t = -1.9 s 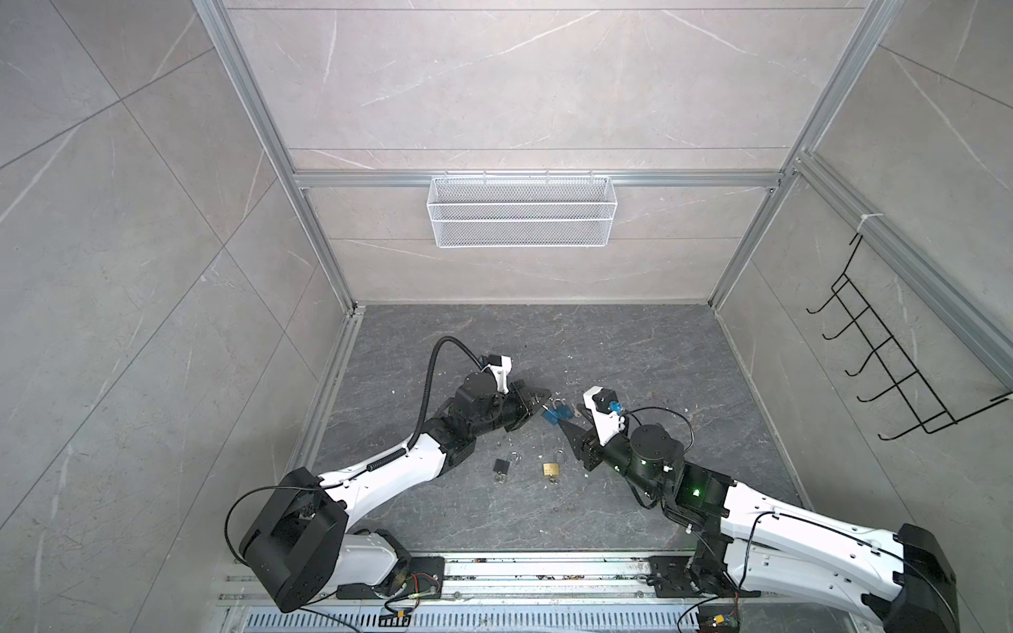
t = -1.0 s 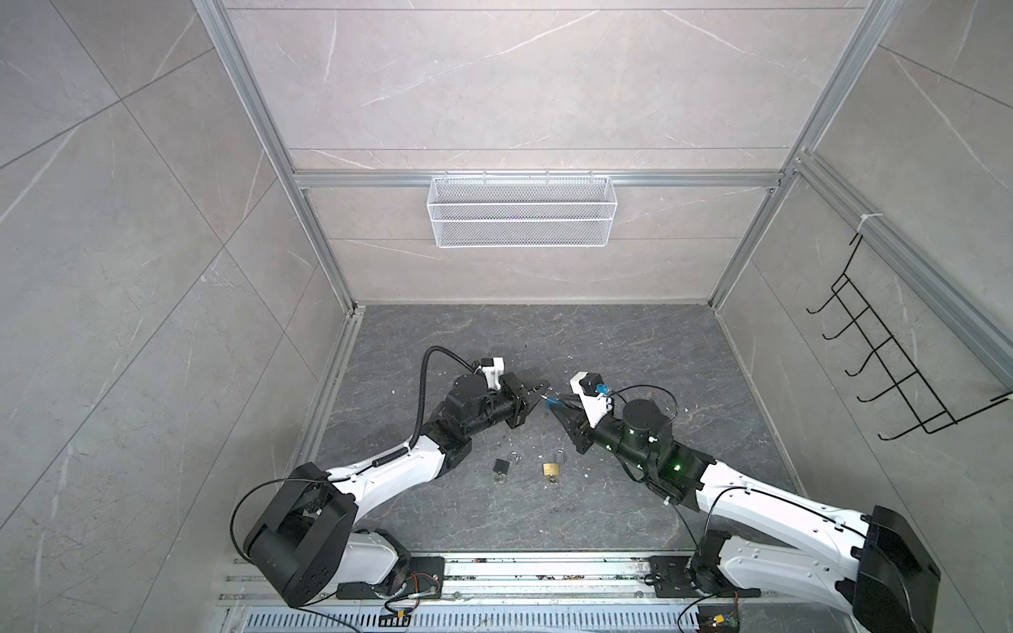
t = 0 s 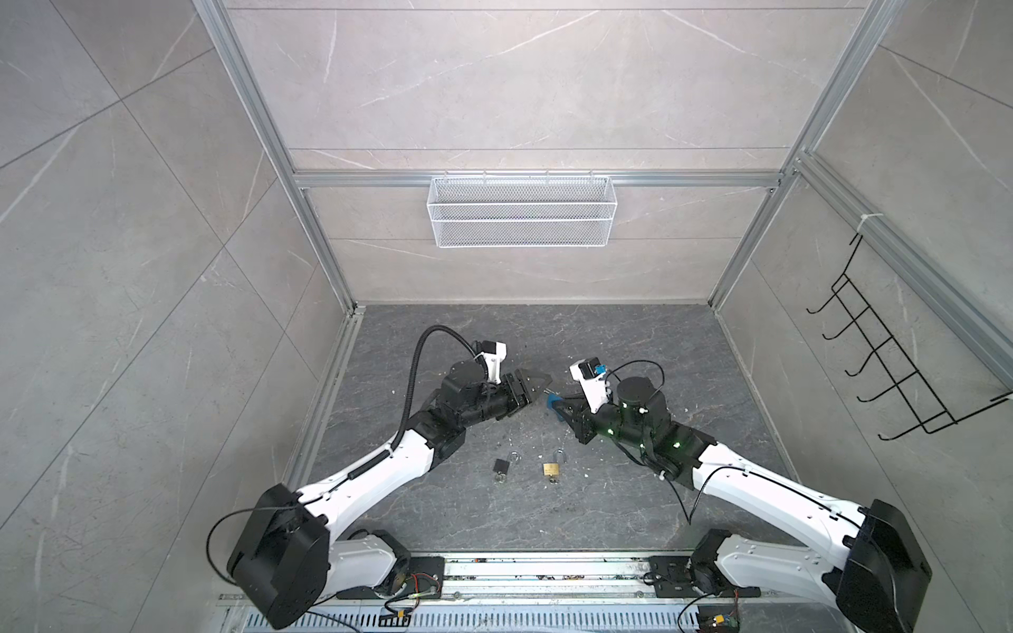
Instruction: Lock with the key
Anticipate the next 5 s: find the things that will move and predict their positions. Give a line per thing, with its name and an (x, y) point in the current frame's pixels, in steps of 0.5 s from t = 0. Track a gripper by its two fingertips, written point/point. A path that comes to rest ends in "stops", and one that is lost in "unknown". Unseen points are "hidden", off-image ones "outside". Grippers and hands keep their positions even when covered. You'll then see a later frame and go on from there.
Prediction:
blue padlock: (552, 400) (560, 410) (564, 417) (563, 419) stops
left gripper: (549, 378)/(546, 386) (534, 387)/(531, 395) (529, 395)/(526, 403) (525, 403)/(522, 411) (536, 411)/(532, 419) (551, 416)/(548, 424) (552, 416)/(551, 424) (552, 414)/(546, 423) (542, 419)/(539, 426) stops
right gripper: (557, 399)/(554, 407) (567, 403)/(565, 409) (571, 411)/(569, 417) (570, 414)/(569, 421) (565, 419)/(564, 427) stops

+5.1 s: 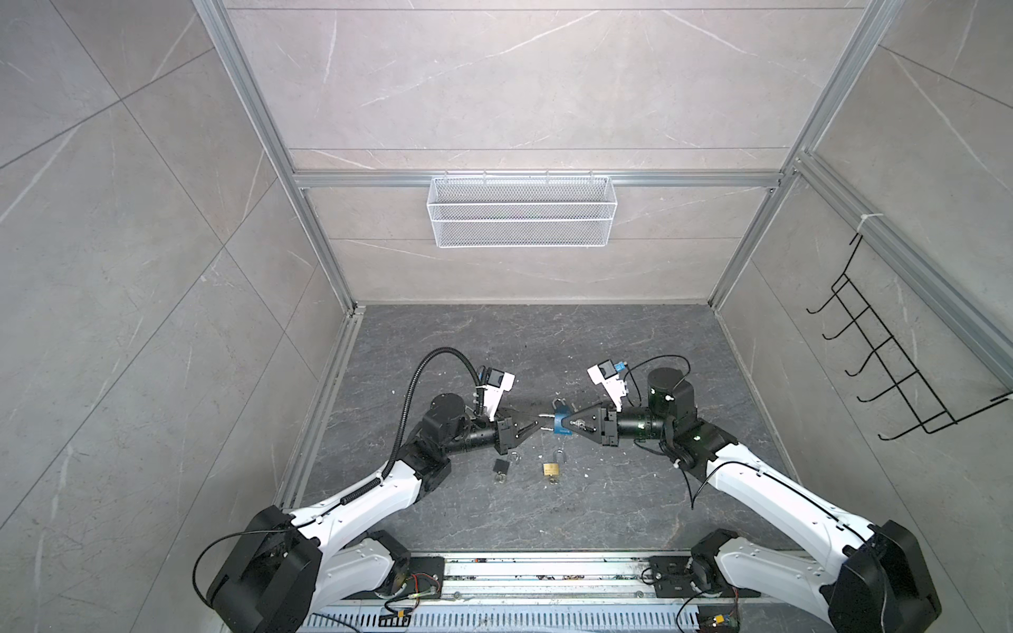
left gripper: (541, 419)/(540, 427) (540, 419)/(538, 426) (538, 418)/(537, 424) (537, 416)/(535, 423) (533, 415)/(532, 423) (533, 413)/(532, 421) (538, 410)/(537, 417) (542, 406)/(542, 413) (547, 404)/(547, 411) (554, 408)/(554, 415) (558, 409)/(557, 417)

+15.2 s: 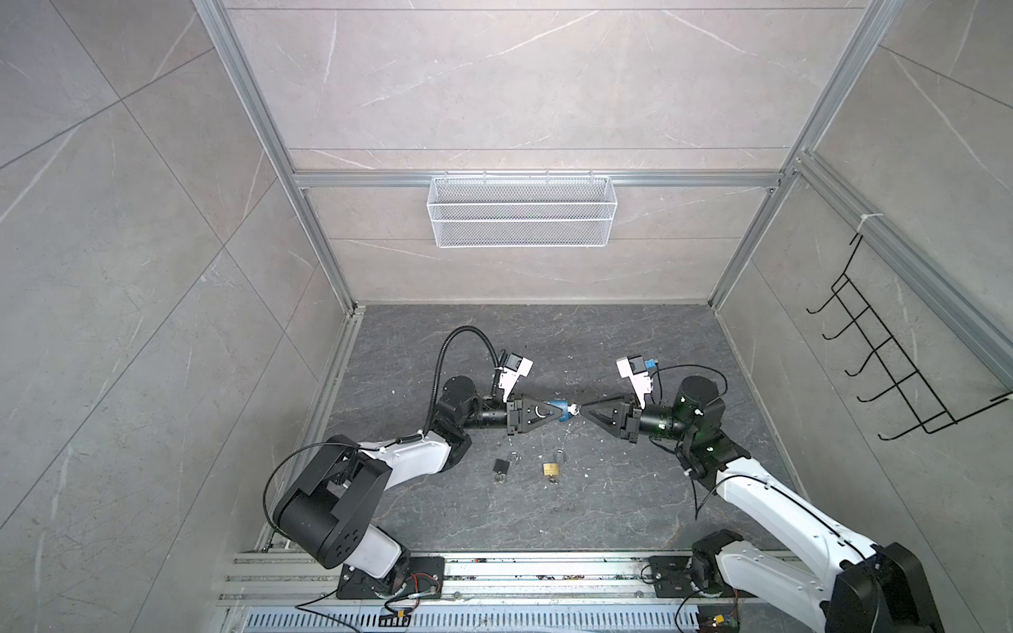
blue padlock: (556, 410) (556, 410) (556, 411) (556, 410) (555, 411) (552, 410) (553, 411) (572, 429) (588, 443) stops
left gripper: (562, 408)/(562, 415) (562, 410)/(562, 416) (563, 410)/(563, 416) (562, 410)/(562, 417) (563, 411)/(563, 418) (558, 410)/(558, 416) (558, 410)/(555, 416) (578, 426)/(571, 432) (594, 439)/(585, 444) (601, 435)/(591, 440) (599, 430)/(590, 438)
right gripper: (579, 405)/(579, 413) (574, 406)/(575, 414) (572, 407)/(572, 415) (570, 407)/(570, 415) (572, 409)/(572, 416) (578, 409)/(578, 415) (591, 409)/(591, 415) (599, 419)/(600, 425) (604, 428)/(607, 433) (605, 425)/(607, 432) (608, 419)/(609, 427)

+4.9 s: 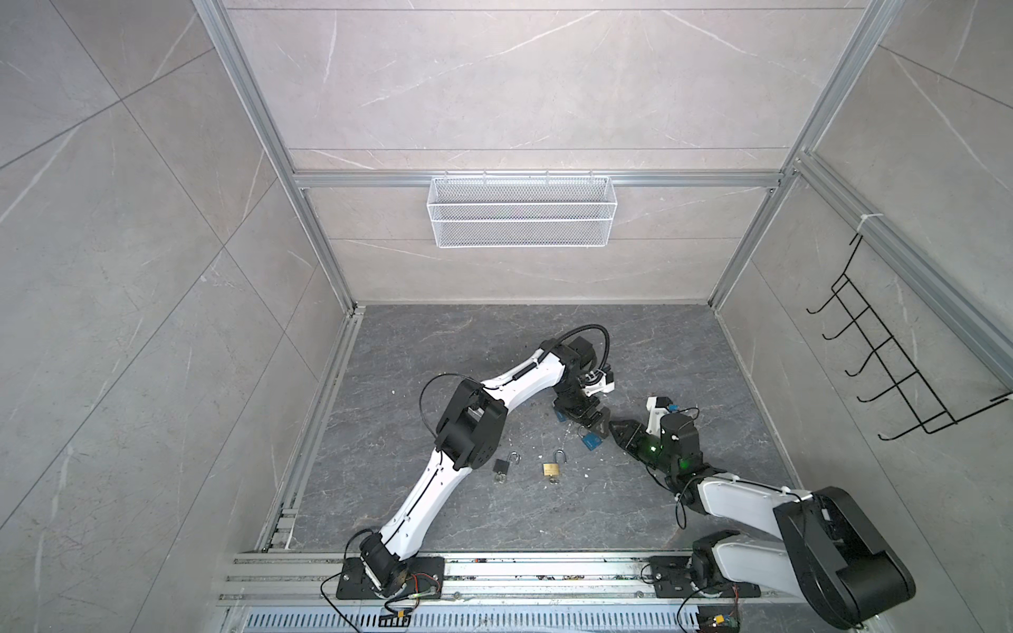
left gripper: (608, 430)/(598, 437) (564, 428)/(556, 441) (533, 439)/(524, 459) (512, 436)/(504, 463) (507, 431)/(499, 461) (510, 432)/(501, 463) (511, 434)/(502, 464) (512, 435)/(503, 465) (515, 436)/(504, 466) (519, 438)/(505, 468) (529, 430)/(514, 453)
right gripper: (609, 421)/(611, 429) (603, 413)/(603, 420) (576, 421)/(576, 430) (555, 436)/(557, 447) (544, 456)/(551, 468) (539, 470)/(549, 482) (538, 472)/(548, 483) (537, 473)/(547, 485) (539, 475)/(549, 488) (546, 479)/(556, 492) (537, 465)/(554, 489)

